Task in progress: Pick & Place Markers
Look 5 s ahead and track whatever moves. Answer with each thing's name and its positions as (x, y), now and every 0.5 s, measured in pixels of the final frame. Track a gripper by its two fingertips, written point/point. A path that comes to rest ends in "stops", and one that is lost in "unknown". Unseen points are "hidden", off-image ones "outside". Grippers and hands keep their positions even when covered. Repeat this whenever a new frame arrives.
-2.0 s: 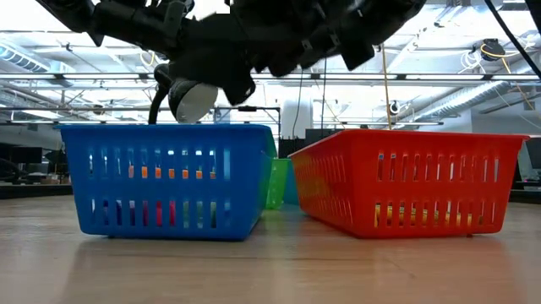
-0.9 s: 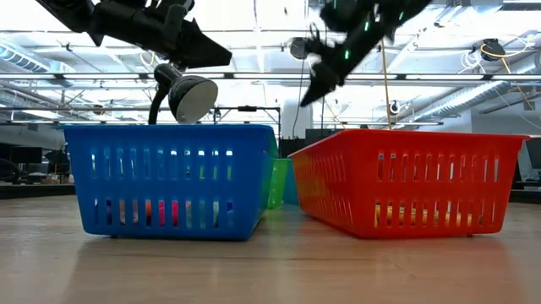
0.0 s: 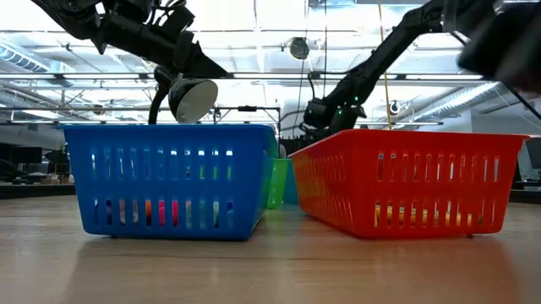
orange highlighter: hidden hidden hidden hidden (292, 24) (293, 24) (280, 17) (231, 26) (193, 73) (174, 115) (159, 147)
robot's left gripper: (222, 75)/(226, 73) (222, 76)/(226, 74) (221, 78)/(225, 75) (228, 71)/(226, 66) (270, 33)/(265, 23) (316, 22)/(315, 12) (311, 20)/(311, 18) (249, 23)/(245, 17) (225, 46)/(220, 34) (230, 102)/(219, 73) (228, 12)/outside
robot's right gripper: (316, 188)/(318, 186) (320, 198)/(320, 197) (315, 174)/(316, 173) (290, 83)/(290, 85) (296, 40)/(295, 42) (296, 39)/(296, 41) (296, 43)/(295, 45) (299, 45)/(295, 54) (298, 37)/(294, 46) (298, 38)/(294, 48) (298, 41)/(294, 51)

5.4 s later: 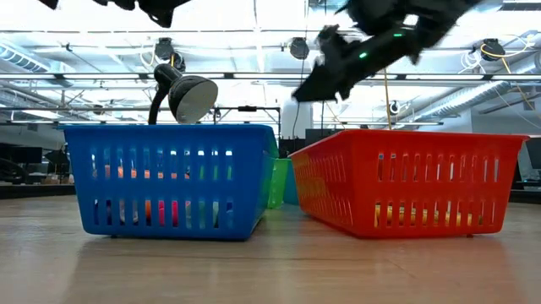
blue highlighter: hidden hidden hidden hidden hidden hidden hidden hidden (265, 98) (235, 80) (210, 95)
robot's left gripper: outside (206, 43)/(204, 36) (218, 89)/(222, 82) (251, 136)/(260, 134) (261, 183)/(271, 182) (255, 189)/(262, 188) (242, 194)/(250, 193) (245, 193)/(248, 193) (254, 123)/(256, 122) (217, 67)/(216, 62) (176, 119)/(179, 109)
robot's right gripper: (293, 93)/(298, 98) (251, 134)/(256, 137) (268, 109)/(272, 112) (333, 37)/(335, 45) (363, 30)/(362, 38) (363, 24)/(363, 32) (363, 26)/(363, 35) (363, 28)/(363, 37) (362, 33)/(362, 42) stops

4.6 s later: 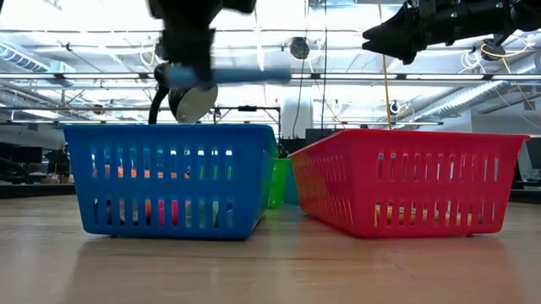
blue highlighter: (227, 76) (205, 100) (184, 171) stops
grey marker with blue cap: hidden hidden hidden hidden hidden hidden hidden hidden hidden (315, 63) (313, 47)
robot's left gripper: (202, 84)/(203, 79) (181, 114)/(184, 101) (174, 106)/(174, 76) outside outside (223, 19)/(215, 2) (217, 35)/(208, 21) (217, 33)/(209, 19) (217, 33)/(208, 19) (221, 48)/(219, 38) (283, 26)/(285, 16)
robot's right gripper: (362, 34)/(362, 44) (362, 32)/(362, 42) (363, 35)/(363, 45) (363, 102)/(365, 103) (402, 172)/(401, 169) (447, 183)/(462, 181) (481, 191)/(502, 189) (467, 204)/(479, 203) (452, 202)/(453, 201) (327, 103)/(327, 104) (311, 45)/(311, 46)

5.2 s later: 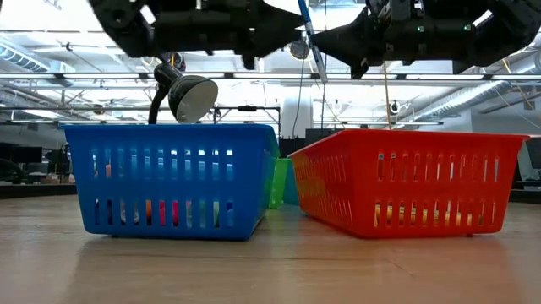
grey marker with blue cap: (312, 37) (277, 56) (241, 75) (220, 120) hidden hidden hidden hidden hidden hidden hidden
robot's left gripper: (300, 30)/(302, 18) (323, 21)/(323, 18) (257, 30)/(256, 26) (237, 96)/(237, 93) (237, 107)/(238, 98) (247, 75)/(248, 65) (179, 146)/(188, 146) (167, 184)/(177, 184) (165, 200)/(175, 201) (165, 200)/(167, 200) (188, 144)/(189, 143)
robot's right gripper: (311, 41)/(311, 42) (312, 43)/(311, 45) (312, 48)/(311, 55) (311, 44)/(311, 50) (312, 49)/(311, 55) stops

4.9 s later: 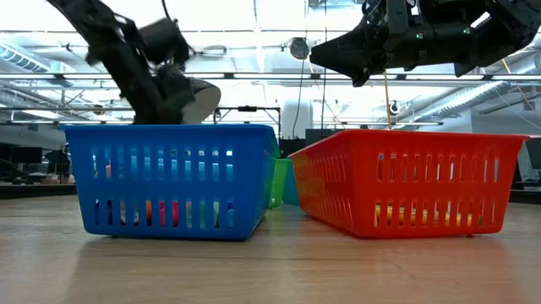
pale green highlighter: hidden (219, 104) (252, 111) hidden hidden hidden hidden hidden hidden hidden hidden
robot's left gripper: (184, 157)/(186, 156) (212, 106)/(213, 104) (245, 115)/(248, 111) (235, 130)/(237, 126) (234, 126)/(240, 118) (221, 103)/(228, 101) (217, 167)/(217, 170) (222, 191)/(221, 194) (208, 199)/(207, 200) (197, 198)/(197, 198) (201, 151)/(200, 151)

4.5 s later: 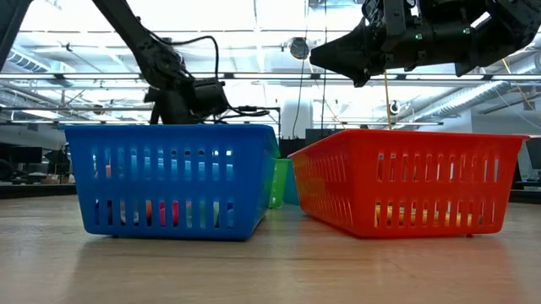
robot's left gripper: (197, 198)/(197, 198) (201, 151)/(200, 151) (212, 177)/(215, 178) (202, 201)/(203, 202) (189, 205)/(188, 205) (186, 166)/(186, 166) (195, 166)/(194, 167) (203, 181)/(216, 179) (206, 196)/(218, 197) (203, 202)/(206, 202) (204, 196)/(205, 196)

